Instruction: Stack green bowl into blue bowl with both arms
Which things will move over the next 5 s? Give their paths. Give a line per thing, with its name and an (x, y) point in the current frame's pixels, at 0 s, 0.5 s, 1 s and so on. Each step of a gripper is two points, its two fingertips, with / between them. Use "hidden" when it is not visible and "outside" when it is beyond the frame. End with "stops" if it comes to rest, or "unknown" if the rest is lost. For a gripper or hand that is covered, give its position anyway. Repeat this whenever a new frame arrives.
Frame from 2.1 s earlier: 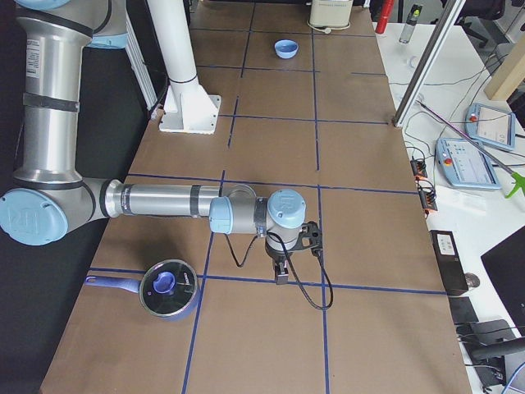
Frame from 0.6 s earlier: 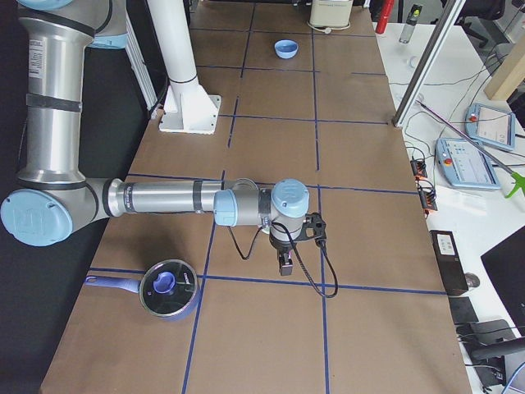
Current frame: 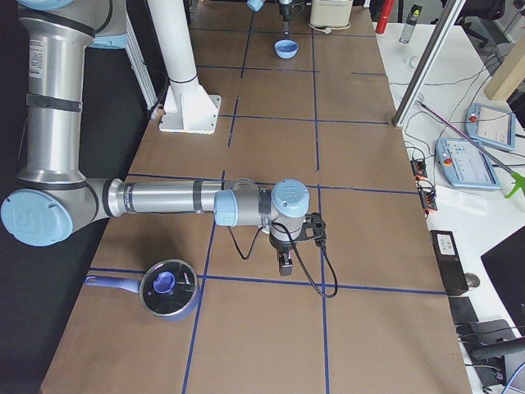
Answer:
blue bowl: (286, 49) (286, 51) (286, 52) (285, 63) (284, 85) (283, 107) (282, 113) stops
robot's left gripper: (288, 33)/(287, 40) (287, 42)/(287, 50) (286, 48)/(286, 50) (292, 55)/(292, 55) (292, 85)/(292, 86) (282, 107)/(282, 107) (282, 106)/(282, 108) (294, 67)/(294, 75) (306, 19)/(303, 27) outside outside
robot's right gripper: (278, 243)/(283, 270) (278, 243)/(282, 271) (278, 243)/(283, 270) (278, 243)/(282, 270) (278, 243)/(282, 271) (277, 244)/(282, 272) (279, 242)/(284, 270) (288, 234)/(291, 261) (290, 228)/(293, 255) (290, 219)/(292, 245) (289, 214)/(289, 238)

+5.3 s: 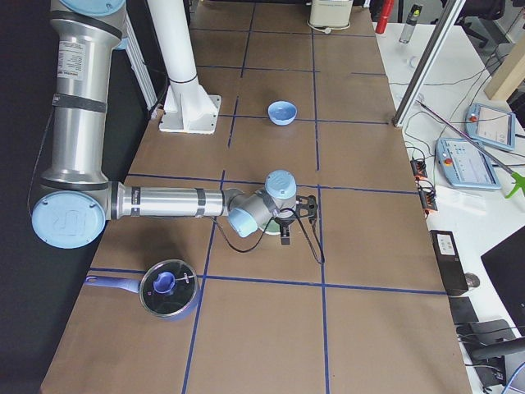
green bowl: (272, 222) (276, 215) (280, 208) (292, 171) (300, 138) (293, 127) (287, 116) (283, 109) stops
robot's right gripper: (286, 217)/(286, 240) (278, 223)/(278, 241) (278, 226)/(278, 227) (292, 182)/(292, 183) (293, 134)/(293, 135) (279, 116)/(279, 117) (275, 116)/(275, 117) (281, 113)/(278, 121) (301, 117)/(297, 132) (319, 158)/(322, 176) (297, 224)/(304, 248)

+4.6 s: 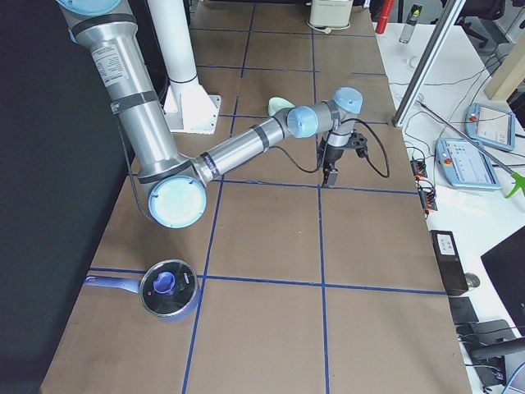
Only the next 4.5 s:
robot's right gripper: (319, 169)/(324, 188) (289, 234)/(296, 260) (265, 256)/(269, 285) (264, 257)/(268, 286) (264, 257)/(268, 286) (265, 256)/(269, 285) (265, 256)/(269, 284) (266, 255)/(270, 283) stops

